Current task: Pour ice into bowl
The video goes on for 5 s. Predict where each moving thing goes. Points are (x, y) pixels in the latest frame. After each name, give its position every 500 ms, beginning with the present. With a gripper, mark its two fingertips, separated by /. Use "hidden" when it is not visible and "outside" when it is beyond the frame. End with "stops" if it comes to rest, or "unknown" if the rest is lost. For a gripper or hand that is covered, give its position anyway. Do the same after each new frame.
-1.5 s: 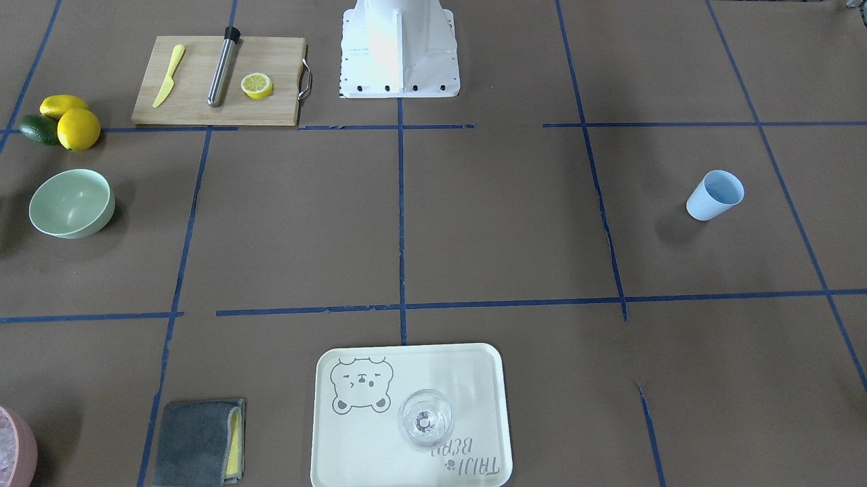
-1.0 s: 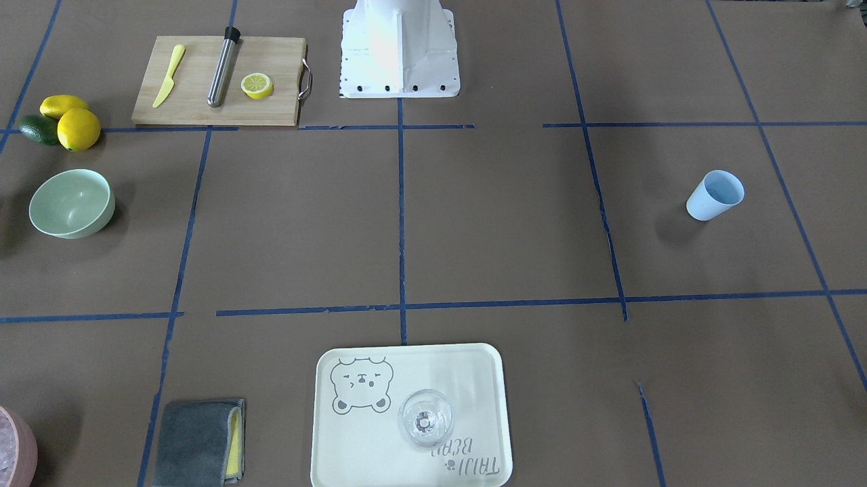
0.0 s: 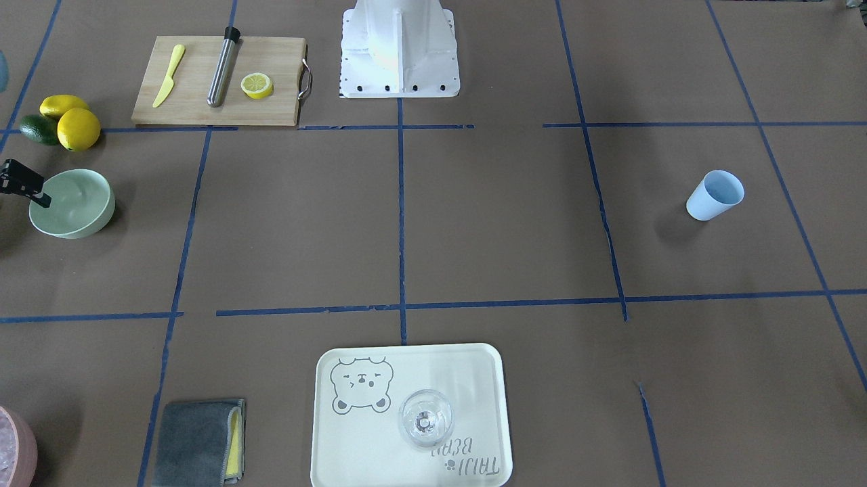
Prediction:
green bowl: (72, 204) (77, 204) (90, 202) (230, 189) (358, 179) (404, 189) (450, 199) (467, 203) stops
robot's left gripper: outside outside outside outside outside/(864, 142) outside/(851, 144) outside/(830, 144) (865, 179)/(816, 153) (797, 184)/(750, 168) (780, 163)/(736, 153) (773, 158)/(731, 153)
robot's right gripper: (47, 204)/(0, 211) (63, 207)/(21, 214) (67, 209)/(58, 210) (170, 200)/(168, 200) (353, 183)/(350, 183) (424, 192)/(422, 192) (440, 199)/(436, 199) (437, 190)/(404, 187) (394, 183)/(353, 179) (388, 179)/(348, 175) (383, 178)/(343, 175)

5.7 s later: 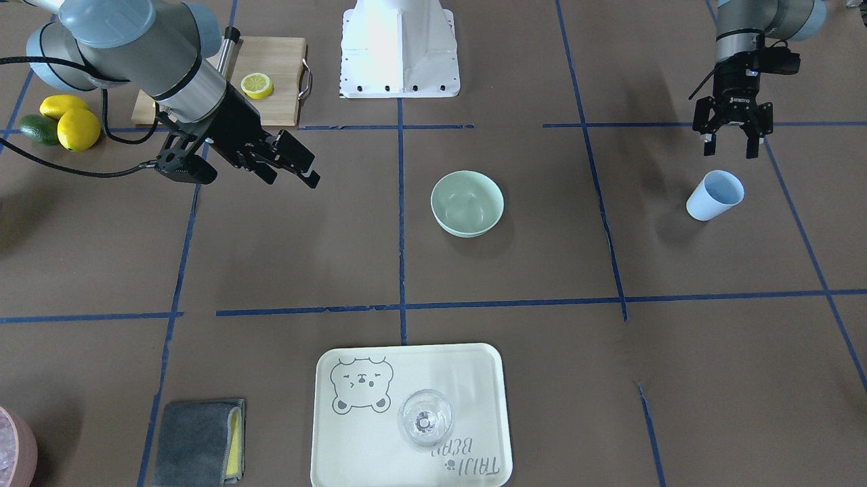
light blue cup: (715, 195) (715, 195) (715, 195) (716, 197) (716, 200) (719, 202) (709, 206) (666, 208) (596, 198) (527, 188) (522, 188)
robot's left gripper: (752, 159)/(711, 156) (734, 172)/(692, 171) (730, 181)/(689, 181) (737, 190)/(696, 192) (728, 202)/(686, 205) (742, 210)/(699, 216) (739, 217)/(705, 221) (672, 231)/(635, 230) (571, 224)/(533, 222) (537, 207)/(506, 207) (529, 203)/(512, 208)
robot's right gripper: (316, 184)/(276, 181) (311, 182)/(272, 179) (308, 179)/(269, 176) (306, 176)/(267, 173) (304, 177)/(265, 174) (304, 178)/(265, 175) (305, 177)/(266, 174) (304, 177)/(265, 174) (297, 183)/(259, 178) stops

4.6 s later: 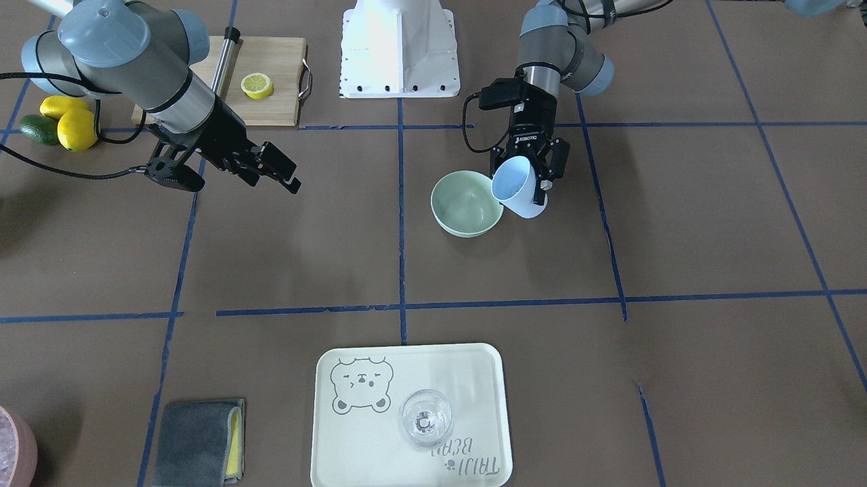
light blue cup: (518, 187) (522, 188) (527, 189) (522, 181) (517, 173) (527, 170) (539, 168) (589, 171) (643, 175) (678, 184) (704, 195)
robot's left gripper: (536, 206)/(506, 207) (529, 203)/(514, 208) (527, 199)/(530, 207) (521, 189)/(531, 198) (513, 180)/(528, 191) (508, 169)/(519, 182) (547, 178)/(532, 189) (610, 197)/(575, 199) (667, 192)/(632, 194) (690, 198)/(659, 202) (726, 210)/(694, 217)

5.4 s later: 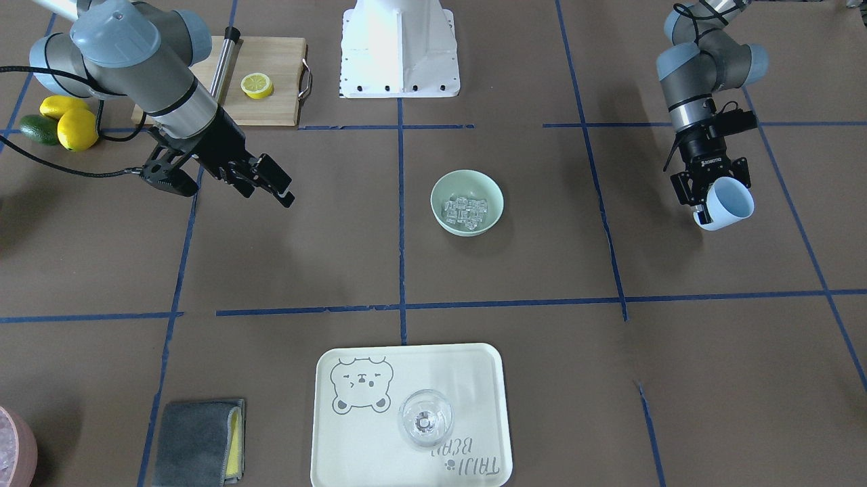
robot's left gripper: (739, 217)/(708, 224) (735, 224)/(707, 232) (732, 229)/(704, 236) (741, 222)/(702, 233) (748, 214)/(707, 225) (741, 205)/(699, 213) (730, 202)/(686, 209) (723, 182)/(676, 184) (736, 166)/(688, 159) (768, 163)/(720, 148) (835, 167)/(784, 150)
robot's right gripper: (290, 204)/(253, 195) (290, 203)/(253, 194) (292, 200)/(254, 192) (292, 199)/(255, 192) (291, 199)/(254, 192) (290, 200)/(253, 192) (290, 199)/(253, 191) (292, 199)/(255, 191) (303, 195)/(265, 188) (358, 182)/(318, 176) (411, 196)/(370, 187)

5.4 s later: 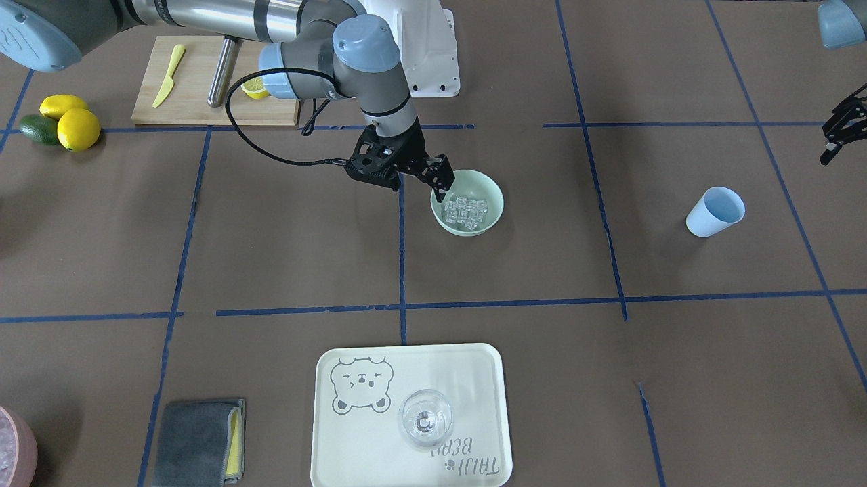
green bowl: (467, 203) (465, 204) (430, 203) (333, 200) (237, 197) (175, 196) (140, 197) (107, 198) stops
ice cubes: (465, 212) (463, 212) (430, 211) (338, 208) (245, 206) (186, 205) (151, 205) (119, 206) stops
robot's left gripper: outside/(825, 163) outside/(830, 164) outside/(830, 164) outside/(832, 163) outside/(832, 163) outside/(833, 163) outside/(833, 163) outside/(833, 162) outside/(832, 160) outside/(835, 159) outside/(847, 145)
robot's right gripper: (439, 199)/(398, 189) (446, 204)/(415, 197) (439, 203)/(437, 203) (390, 192)/(388, 191) (246, 200)/(244, 200) (107, 205)/(105, 205) (87, 203)/(85, 204) (88, 204)/(85, 205) (85, 202)/(65, 203) (9, 193)/outside outside

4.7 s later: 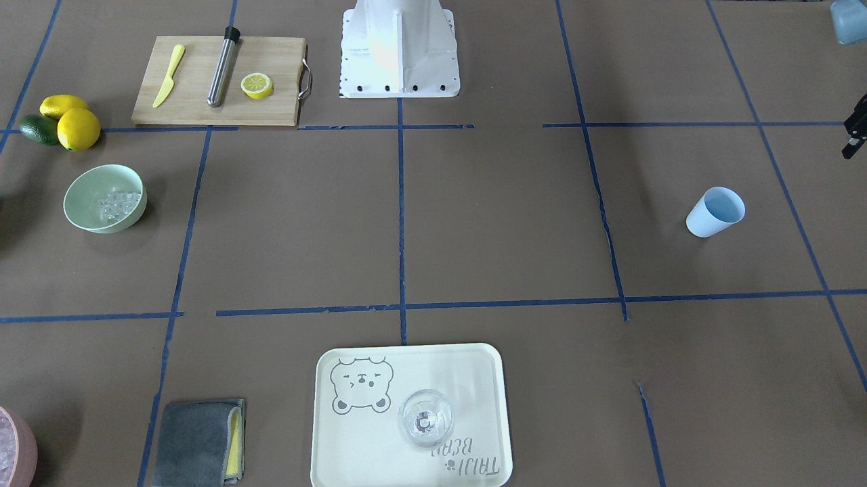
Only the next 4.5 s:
robot's left gripper: outside/(847, 156) outside/(843, 141) outside/(843, 139) outside/(853, 130) outside/(858, 126) outside/(860, 135) stops

